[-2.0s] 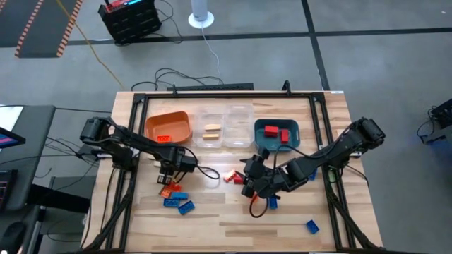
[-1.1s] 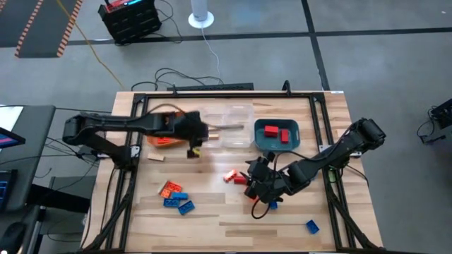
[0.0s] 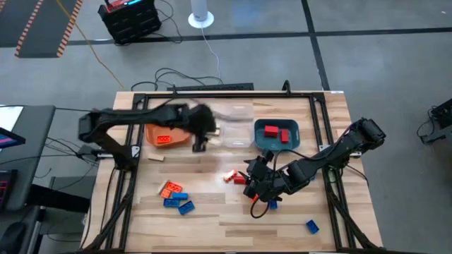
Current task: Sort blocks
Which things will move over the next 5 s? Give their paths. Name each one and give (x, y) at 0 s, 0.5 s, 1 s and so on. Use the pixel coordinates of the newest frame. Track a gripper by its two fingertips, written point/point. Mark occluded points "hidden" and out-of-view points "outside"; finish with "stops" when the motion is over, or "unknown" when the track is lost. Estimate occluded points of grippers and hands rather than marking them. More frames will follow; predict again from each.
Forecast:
blue toy brick: (179, 195) (179, 195) (179, 195) hidden hidden hidden (189, 138) (199, 127) (213, 130) (227, 134) (240, 139)
robot's left gripper: (210, 132)/(210, 141) (180, 167)/(179, 176) (180, 183)/(179, 192) (185, 189)/(184, 198) (185, 192)/(183, 200) (193, 179)/(192, 183) (193, 136)/(194, 140) (202, 125)/(203, 129) (233, 125)/(233, 129) (240, 133)/(241, 137) (236, 137)/(235, 145)
robot's right gripper: (239, 172)/(244, 161) (238, 171)/(244, 159) (238, 168)/(244, 157) (238, 169)/(244, 157) (238, 169)/(244, 158) (239, 169)/(245, 157) (239, 148)/(243, 138) (239, 128)/(242, 119) (244, 127)/(246, 119) (247, 136)/(251, 128) (252, 157)/(255, 148)

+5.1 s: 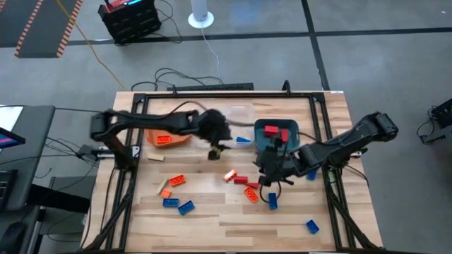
blue toy brick: (312, 226) (312, 226) (312, 226) (312, 226) hidden hidden hidden hidden (239, 129) (235, 128) (232, 127)
robot's left gripper: (232, 141)/(231, 149) (215, 138)/(216, 147) (216, 139)/(217, 149) (217, 139)/(217, 148) (215, 139)/(215, 149) (215, 139)/(215, 149) (214, 138)/(214, 147) (215, 130)/(215, 139) (208, 134)/(209, 143) (208, 134)/(209, 143) (209, 138)/(210, 147)
robot's right gripper: (252, 162)/(255, 153) (271, 191)/(276, 181) (296, 217)/(303, 209) (306, 231)/(315, 225) (308, 231)/(317, 224) (308, 231)/(316, 225) (306, 227)/(311, 222) (269, 165)/(274, 159) (238, 127)/(242, 120) (242, 134)/(246, 124) (281, 170)/(287, 161)

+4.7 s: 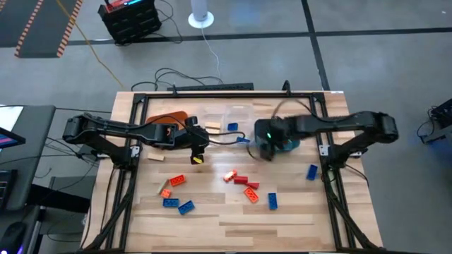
blue toy brick: (312, 172) hidden hidden hidden hidden hidden hidden hidden hidden hidden (239, 129)
robot's left gripper: (208, 135)/(209, 144) (209, 139)/(210, 148) (212, 138)/(213, 147) (210, 139)/(210, 148) (210, 139)/(210, 148) (210, 139)/(210, 148) (211, 138)/(211, 147) (210, 139)/(210, 148) (209, 139)/(209, 148) (212, 143)/(212, 152) (218, 130)/(219, 139)
robot's right gripper: (259, 147)/(263, 137) (298, 176)/(306, 168) (306, 179)/(313, 170) (312, 180)/(317, 172) (300, 186)/(305, 179) (294, 188)/(295, 179) (295, 188)/(292, 176) (297, 184)/(289, 174) (296, 181)/(291, 175) (269, 172)/(267, 164) (239, 133)/(242, 125)

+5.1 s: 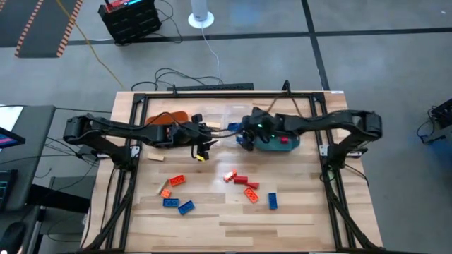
robot's left gripper: (216, 132)/(217, 141) (207, 141)/(208, 150) (205, 144)/(205, 153) (190, 139)/(192, 148) (183, 139)/(185, 148) stops
robot's right gripper: (237, 132)/(240, 125) (237, 136)/(239, 126) (233, 181)/(231, 170) (228, 180)/(225, 170) (231, 181)/(227, 172) (229, 178)/(227, 170) (232, 180)/(228, 170) (233, 176)/(230, 167) (233, 175)/(230, 165) (234, 172)/(233, 161) (235, 177)/(232, 166)

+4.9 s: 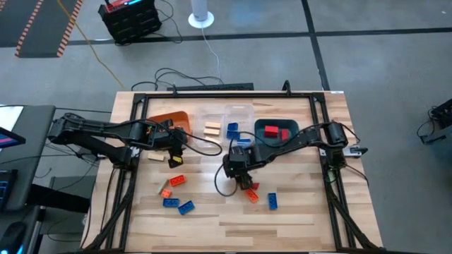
orange toy brick: hidden hidden hidden hidden hidden (210, 153) (210, 153) (210, 152) (205, 150) (199, 147) (183, 136)
robot's left gripper: (183, 139)/(186, 148) (183, 140)/(186, 149) (183, 140)/(185, 149) (185, 140)/(187, 149) (201, 144)/(202, 153) (202, 149)/(204, 159) (209, 149)/(210, 161) (210, 147)/(211, 158) (210, 149)/(211, 156) (197, 145)/(199, 151) (181, 134)/(184, 140)
robot's right gripper: (236, 177)/(233, 166) (238, 173)/(234, 162) (238, 172)/(234, 160) (238, 171)/(236, 164) (219, 162)/(218, 154) (211, 158)/(210, 150) (213, 157)/(213, 149) (212, 157)/(212, 149) (212, 159)/(211, 148) (225, 156)/(225, 143) (240, 165)/(241, 153)

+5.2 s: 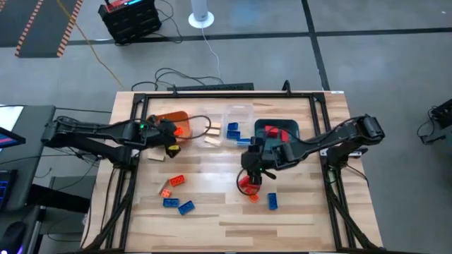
orange toy brick: (176, 132) hidden hidden hidden hidden hidden (160, 140) stops
robot's left gripper: (174, 130)/(178, 135) (171, 124)/(175, 129) (166, 127)/(169, 133) (162, 131)/(167, 137) (165, 134)/(170, 142) (169, 155)/(173, 164) (159, 179)/(162, 189) (167, 171)/(170, 181) (160, 178)/(165, 186) (160, 175)/(166, 183) (157, 179)/(161, 185)
robot's right gripper: (242, 166)/(243, 154) (239, 160)/(239, 148) (236, 139)/(236, 127) (232, 141)/(231, 129) (233, 158)/(234, 145) (233, 173)/(237, 161) (224, 190)/(228, 177) (206, 200)/(209, 185) (207, 207)/(211, 192) stops

